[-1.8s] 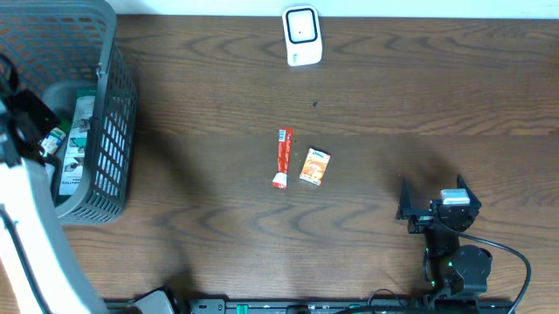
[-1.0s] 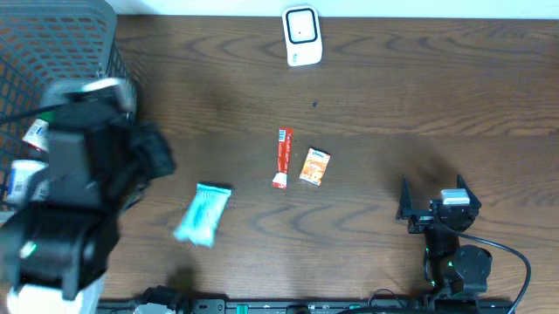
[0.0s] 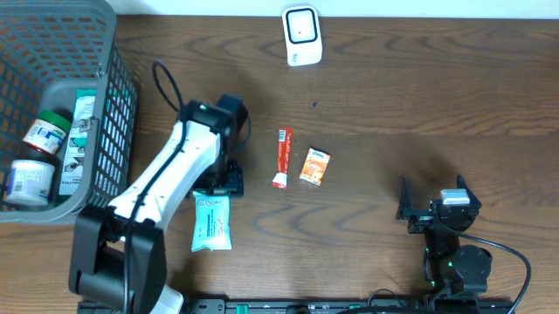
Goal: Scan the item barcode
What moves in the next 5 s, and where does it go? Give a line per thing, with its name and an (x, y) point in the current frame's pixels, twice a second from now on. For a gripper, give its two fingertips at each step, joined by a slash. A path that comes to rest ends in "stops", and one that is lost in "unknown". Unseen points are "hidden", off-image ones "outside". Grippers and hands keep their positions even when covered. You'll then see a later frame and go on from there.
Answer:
light teal wipes packet: (212, 221) (212, 221) (228, 215) (231, 217) stops
robot's left gripper: (192, 199)/(228, 198) (206, 218)/(238, 215) (225, 212)/(244, 210) (229, 210)/(254, 211) (233, 210)/(258, 213) (234, 209)/(254, 210) (230, 215)/(249, 217) (239, 214)/(241, 214) (248, 193)/(250, 193) (233, 209)/(262, 213) (238, 215)/(240, 216)
robot's right gripper: (406, 180)/(454, 177) (406, 180)/(454, 177) (406, 179)/(455, 176) (406, 179)/(454, 178) (406, 179)/(451, 180) (401, 183)/(444, 184) (401, 182)/(444, 185) (398, 180)/(440, 182) (393, 181)/(434, 181) stops

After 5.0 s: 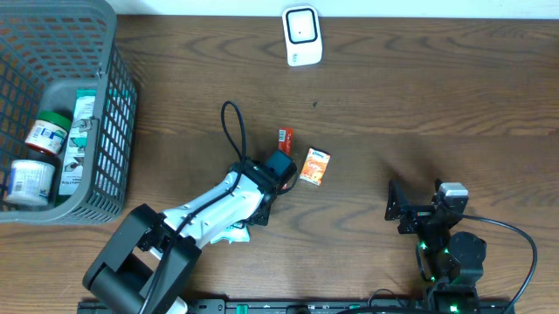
light teal wipes packet: (233, 215) (234, 216) (235, 216) (235, 215) (236, 213) (260, 209) (280, 204) (287, 199) stops
robot's left gripper: (238, 215)/(240, 216) (255, 169)/(257, 169) (238, 204)/(264, 204) (236, 208)/(258, 211) (235, 207)/(246, 209) (262, 202)/(264, 202) (275, 188)/(276, 188) (250, 196)/(251, 196) (231, 182)/(234, 182) (224, 182)/(229, 181) (218, 180)/(224, 179)
robot's right gripper: (393, 181)/(434, 181) (393, 182)/(434, 181) (392, 182)/(433, 182) (392, 182)/(433, 182) (392, 182)/(433, 182) (392, 182)/(433, 182) (389, 184)/(429, 182) (382, 190)/(421, 185) (367, 193)/(406, 189) (296, 214)/(321, 205) (288, 199)/(302, 196)

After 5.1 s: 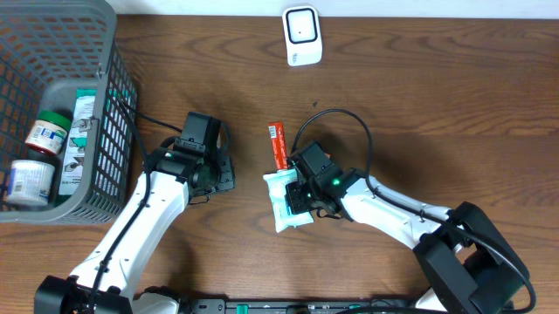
light teal wipes packet: (287, 200) (286, 203) (286, 203) (286, 204) (287, 204) (321, 188) (391, 161) (381, 171) (376, 174) stops
robot's left gripper: (218, 180)/(224, 179) (218, 181)/(224, 180) (210, 183)/(231, 179) (251, 190)/(252, 190) (267, 203)/(268, 203) (271, 196)/(273, 195) (250, 176)/(254, 176) (241, 177)/(247, 177) (239, 178)/(248, 178) (239, 180)/(247, 179) (238, 183)/(246, 182)
robot's right gripper: (288, 200)/(297, 198) (313, 175)/(313, 175) (304, 184)/(322, 179) (287, 204)/(304, 201) (286, 208)/(287, 208) (312, 189)/(312, 189) (402, 167)/(402, 167) (377, 180)/(389, 176) (341, 156)/(379, 148) (398, 152)/(398, 152) (376, 186)/(376, 186)

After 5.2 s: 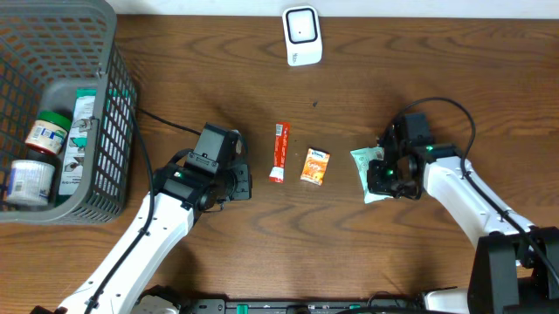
jar with green lid: (48, 133) (48, 133) (48, 133) (48, 133) (48, 133) (48, 133) (48, 133) (49, 131) hidden (150, 82) hidden
robot's left gripper: (238, 183)/(246, 182) (160, 125)/(185, 117) (4, 114)/(35, 85) (8, 140)/(41, 121) (9, 133)/(48, 123) (20, 130)/(58, 125) (34, 142)/(62, 138) (31, 137)/(59, 131) outside (68, 79)/(103, 66) (225, 145)/(253, 146)
robot's right gripper: (370, 185)/(374, 185) (363, 146)/(404, 147) (375, 141)/(417, 144) (375, 134)/(416, 137) stops

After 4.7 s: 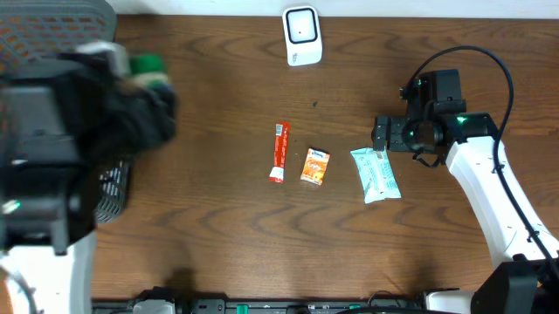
jar with green lid: (150, 82) hidden hidden hidden hidden (298, 161) stops
robot's left gripper: (144, 106)/(177, 101) (260, 161)/(286, 163) (293, 163)/(317, 169) (277, 158)/(301, 164) (284, 165)/(307, 171) (278, 159)/(309, 165) (265, 126)/(301, 129) (103, 105)/(143, 87) (0, 133)/(39, 105) outside/(31, 100) outside/(35, 154)
robot's right gripper: (375, 135)/(416, 137) (375, 134)/(416, 137) (378, 134)/(418, 142) (390, 136)/(429, 146) (390, 137)/(430, 147) (391, 137)/(430, 147) (390, 137)/(430, 147) (391, 135)/(430, 145) stops

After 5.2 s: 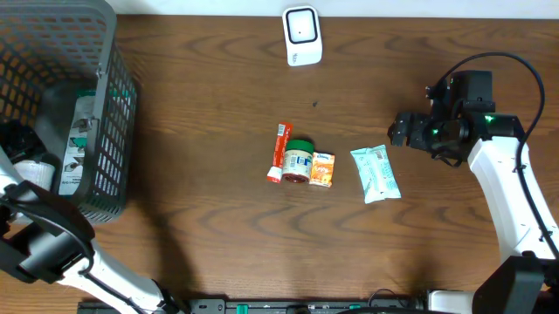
white tub with blue label: (31, 182) (31, 182) (31, 182) (35, 184) (31, 184) (32, 183) (37, 188) (41, 188) stops
robot's left gripper: outside/(36, 161) outside/(40, 154) (15, 173)/(54, 157) (29, 180)/(65, 165) (42, 179)/(72, 165) (21, 176)/(55, 164) (24, 195)/(60, 185) (28, 189)/(64, 179) (18, 174)/(49, 165) outside (17, 166)/(57, 153)

